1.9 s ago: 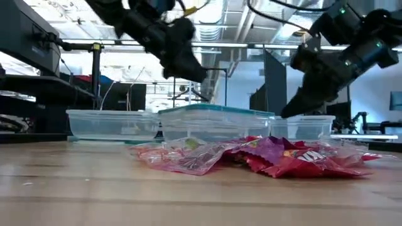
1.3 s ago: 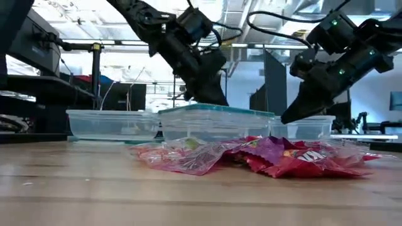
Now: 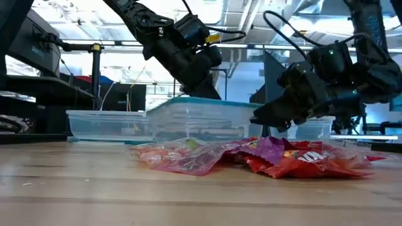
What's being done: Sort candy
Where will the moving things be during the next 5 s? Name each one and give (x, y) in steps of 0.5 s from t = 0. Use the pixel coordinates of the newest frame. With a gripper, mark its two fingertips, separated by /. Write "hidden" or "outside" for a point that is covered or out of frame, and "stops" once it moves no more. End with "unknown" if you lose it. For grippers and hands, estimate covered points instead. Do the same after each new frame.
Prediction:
deep clear plastic container: (202, 124) (209, 127) (203, 127) (195, 127) (201, 127) (207, 128) (212, 129) (210, 128) (207, 128) (212, 128) (213, 128)
clear lid with teal rim: (203, 105) (210, 109) (203, 110) (196, 109) (202, 111) (208, 112) (213, 114) (210, 113) (208, 112) (212, 114) (213, 114)
left gripper: (217, 103)/(222, 101) (223, 109)/(228, 107) (218, 95)/(223, 91) (196, 91)/(202, 87) (181, 105)/(186, 103) (197, 96)/(203, 92) (211, 93)/(217, 88) (214, 105)/(219, 102) (217, 111)/(222, 110) (224, 115)/(229, 113) (227, 114)/(232, 112)
right gripper: (253, 112)/(251, 121) (251, 86)/(260, 111) (243, 80)/(263, 100) (236, 94)/(254, 101) (241, 107)/(252, 108) (260, 102)/(278, 102) (275, 104)/(300, 104) (263, 117)/(281, 122) (247, 115)/(247, 124) (240, 115)/(238, 125) (244, 127)/(245, 134)

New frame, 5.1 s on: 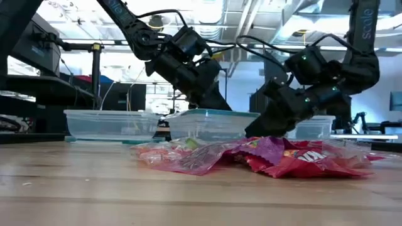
deep clear plastic container: (214, 128) (207, 128) (204, 128) (200, 128) (199, 128) (222, 128) (224, 128) (225, 128) (228, 128) stops
clear lid with teal rim: (214, 114) (207, 114) (204, 113) (200, 112) (200, 111) (222, 113) (224, 113) (225, 113) (228, 114) stops
small clear plastic container: (301, 128) (301, 128) (301, 128) (301, 128) (301, 128) (307, 128) stops
left gripper: (227, 114)/(232, 112) (225, 113)/(231, 111) (216, 104)/(221, 101) (206, 94)/(211, 91) (191, 102)/(197, 100) (187, 110)/(193, 109) (211, 89)/(217, 85) (200, 112)/(207, 110) (205, 105)/(211, 102) (212, 102)/(218, 99) (225, 112)/(230, 111)
right gripper: (245, 129)/(247, 137) (237, 119)/(237, 127) (232, 104)/(233, 110) (226, 89)/(229, 92) (226, 99)/(231, 100) (228, 96)/(231, 99) (244, 85)/(247, 89) (245, 112)/(252, 114) (258, 103)/(265, 105) (269, 108)/(273, 113) (268, 126)/(270, 132)

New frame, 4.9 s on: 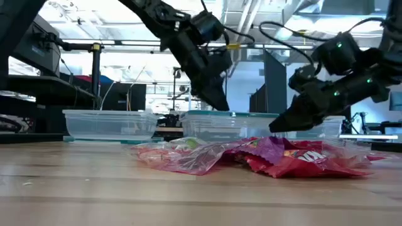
deep clear plastic container: (230, 129) (217, 128) (204, 128) (199, 127) (197, 127) (201, 127) (223, 128) (231, 128) (231, 128) (226, 128) (226, 128)
clear lid with teal rim: (230, 114) (217, 113) (204, 112) (199, 111) (197, 111) (202, 110) (223, 112) (231, 113) (231, 113) (226, 113) (227, 112)
left gripper: (224, 112)/(229, 110) (228, 113)/(233, 111) (231, 113)/(236, 112) (222, 102)/(228, 99) (208, 84)/(214, 81) (183, 106)/(191, 104) (193, 106)/(198, 104) (208, 80)/(214, 75) (223, 93)/(229, 87) (234, 109)/(240, 106) (233, 111)/(240, 108)
right gripper: (269, 126)/(271, 132) (260, 123)/(261, 131) (251, 120)/(251, 129) (242, 103)/(252, 112) (233, 80)/(258, 89) (233, 102)/(243, 106) (227, 86)/(232, 88) (273, 104)/(296, 109) (274, 117)/(277, 126) (258, 121)/(259, 130) (248, 98)/(266, 113)

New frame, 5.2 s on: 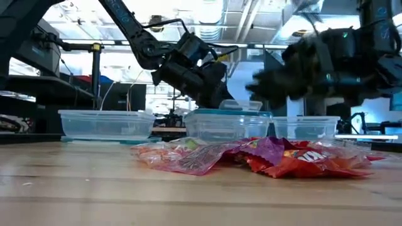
deep clear plastic container: (227, 128) (215, 128) (221, 128) (226, 128) (254, 127) (317, 124) (317, 123) (317, 122) (317, 121) (316, 121) (293, 117)
clear lid with teal rim: (229, 112) (216, 111) (222, 100) (229, 90) (236, 84) (246, 87) (233, 105) (230, 126) (227, 143) stops
small clear plastic container: (306, 128) (306, 128) (306, 128) (306, 128) (309, 128) (318, 129) stops
purple Skittles packet: (264, 149) (264, 149) (264, 149) (264, 149) (280, 157) (322, 177) stops
red Skittles packet: (312, 163) (312, 163) (312, 163) (312, 163) (333, 175) (386, 203) stops
candy in shiny pink wrapper: (196, 159) (196, 159) (196, 159) (196, 159) (185, 165) (157, 179) stops
magenta candy packet: (363, 158) (363, 158) (363, 158) (363, 158) (371, 157) (391, 157) stops
left gripper: (231, 110)/(238, 107) (224, 95)/(231, 88) (215, 83)/(221, 76) (205, 71)/(211, 65) (200, 67)/(206, 60) (202, 73)/(208, 67) (195, 73)/(200, 68) (185, 70)/(190, 65) (176, 67)/(181, 62) stops
right gripper: (246, 87)/(271, 105) (248, 89)/(261, 97) (244, 69)/(253, 76) (239, 50)/(246, 55) (239, 39)/(244, 42) (247, 40)/(250, 43) (243, 52)/(246, 55) (250, 64)/(253, 67) (262, 78)/(268, 80) (284, 101)/(297, 103) (269, 123)/(277, 126)

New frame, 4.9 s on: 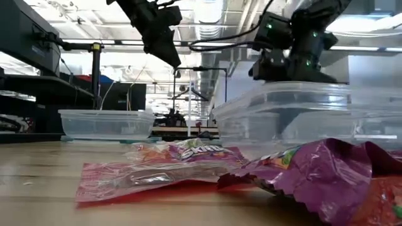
deep clear plastic container: (311, 122) (223, 95) (214, 114) (211, 122) stops
clear lid with teal rim: (227, 143) (215, 144) stops
yellow candy in clear wrapper: hidden hidden hidden hidden hidden hidden (235, 80) (214, 132) stops
left gripper: (175, 68)/(180, 63) (175, 68)/(180, 63) (173, 69)/(178, 65) (170, 70)/(175, 66) (169, 70)/(174, 65) (169, 69)/(175, 64) (168, 66)/(173, 61) (163, 68)/(167, 64) (167, 71)/(171, 68) (136, 117)/(156, 122) (150, 155)/(167, 151)
right gripper: (276, 131)/(284, 132) (239, 94)/(250, 104) (243, 96)/(249, 99) (275, 78)/(286, 87) (330, 118)/(354, 118) (357, 151)/(371, 150) (257, 97)/(262, 99) (239, 86)/(242, 89) (268, 63)/(273, 66) (271, 89)/(276, 92) (276, 82)/(280, 86)

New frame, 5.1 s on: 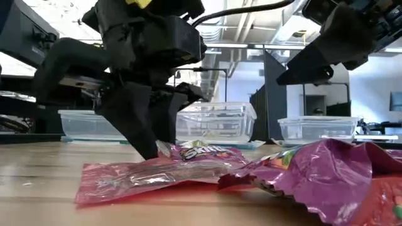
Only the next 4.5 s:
orange candy in clear wrapper: (160, 153) (190, 72) (209, 92) (209, 134) stops
green candy in clear wrapper: (192, 144) (192, 144) (192, 144) (192, 144) (193, 145) (202, 137) (221, 81) (218, 120) (217, 132) (217, 132)
magenta candy packet: (391, 157) (391, 157) (391, 157) (391, 157) (391, 157) (391, 157) (391, 157) (391, 157) (391, 157) (386, 143)
left gripper: (153, 162)/(170, 157) (190, 70)/(195, 67) (202, 77)/(209, 72) (214, 71)/(220, 67) (202, 137)/(213, 134) (200, 141)/(209, 139) (218, 83)/(223, 81) (214, 71)/(220, 66) (198, 70)/(202, 67) (187, 69)/(191, 67)
right gripper: (276, 80)/(281, 85) (272, 81)/(276, 86) (271, 82)/(274, 87) (270, 82)/(274, 87) (269, 82)/(273, 87) (270, 82)/(273, 87) (270, 83)/(274, 88) (279, 93)/(283, 97) (319, 121)/(361, 119) (349, 141)/(383, 137)

